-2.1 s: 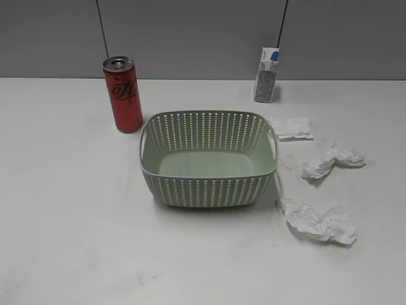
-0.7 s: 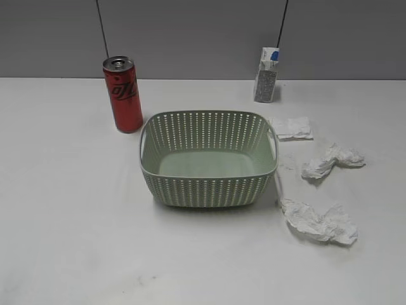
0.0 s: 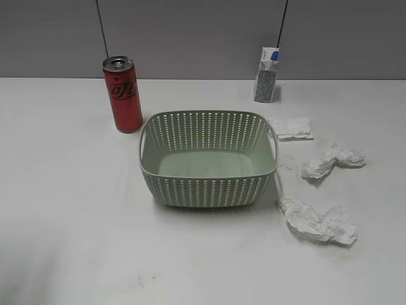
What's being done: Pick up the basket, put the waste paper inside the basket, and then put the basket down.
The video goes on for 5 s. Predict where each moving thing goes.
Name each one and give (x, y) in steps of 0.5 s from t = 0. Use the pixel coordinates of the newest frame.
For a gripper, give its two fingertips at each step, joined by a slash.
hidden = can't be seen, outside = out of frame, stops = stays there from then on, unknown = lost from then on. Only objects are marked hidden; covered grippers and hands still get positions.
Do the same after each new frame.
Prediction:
green perforated basket: (209, 159) (209, 159) (209, 159) (209, 159) (203, 157) (197, 155) (167, 131) (171, 128) (176, 133) stops
twisted white tissue: (332, 161) (332, 161) (332, 161) (332, 161) (332, 161) (332, 161) (332, 161) (332, 161) (332, 161) (333, 162) (308, 127)
robot's left gripper: outside (19, 117)/(53, 116) (116, 103)/(148, 110) (137, 142)/(168, 148) (151, 165)/(158, 166) (144, 148)/(144, 148) (109, 117)/(109, 117) (114, 116)/(114, 116) (119, 122)/(119, 122) stops
robot's right gripper: outside outside outside outside outside outside outside (402, 131)/outside (341, 147)/(365, 146) (334, 164)/(353, 163) (334, 133)/(334, 133)

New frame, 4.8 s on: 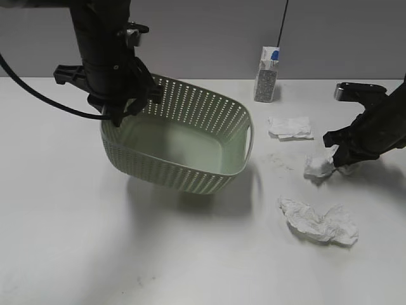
green perforated basket: (177, 134) (179, 132) (184, 133) (183, 132) (183, 131) (184, 130) (184, 130) (184, 130) (184, 130) (183, 131) (181, 134)
twisted white tissue: (332, 161) (271, 75) (211, 137) (220, 149) (221, 148) (221, 146) (221, 146) (221, 146) (221, 146) (221, 147) (219, 150)
folded white tissue: (291, 128) (291, 128) (291, 128) (291, 128) (291, 129) (291, 130) (283, 128) (253, 117) (223, 106) (206, 120) (207, 165)
robot's left gripper: (120, 124)/(120, 124) (122, 122)/(122, 122) (127, 125)/(127, 125) (125, 124)/(125, 124) (126, 123)/(126, 123) (126, 123)/(126, 123) (127, 122)/(127, 122) (128, 121)/(128, 121) (128, 121)/(128, 121) (128, 122)/(128, 122) (124, 126)/(124, 126)
robot's right gripper: (338, 164)/(339, 164) (291, 69)/(292, 69) (213, 128)/(225, 123) (234, 79)/(263, 74) (279, 100)/(305, 93) (275, 132)/(300, 127) (286, 137)/(286, 137) (302, 48)/(302, 48) (229, 46)/(229, 46) (188, 133)/(213, 120) (232, 149)/(259, 132)

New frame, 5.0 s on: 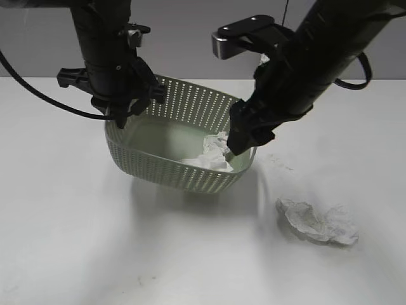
green perforated basket: (181, 134) (180, 135) (180, 136) (181, 135) (185, 134) (191, 131) (203, 132) (217, 140) (211, 146) stops
twisted white tissue: (219, 150) (219, 151) (218, 151) (219, 150) (224, 148) (232, 143) (242, 139) (249, 141) (241, 145) stops
folded white tissue: (207, 165) (206, 166) (205, 167) (206, 166) (211, 165) (219, 162) (232, 158) (243, 160) (235, 162) stops
large crumpled white tissue: (319, 222) (313, 217) (308, 212) (315, 106) (263, 108) (218, 132) (222, 134) (230, 140) (220, 144) stops
robot's left gripper: (124, 126)/(124, 126) (123, 127)/(123, 127) (122, 127)/(122, 127) (122, 127)/(122, 127) (126, 125)/(126, 125) (131, 127)/(131, 127) (154, 119)/(154, 119) (163, 150)/(167, 150) (125, 134)/(162, 136) (25, 73)/(64, 77) outside
robot's right gripper: (232, 149)/(259, 132) (296, 221)/(326, 204) (299, 238)/(328, 226) (309, 152)/(310, 151) (259, 35)/(260, 35) (208, 141)/(239, 126) (301, 25)/(338, 19) (367, 9)/(405, 9) (367, 15)/(405, 14) (381, 37)/outside outside

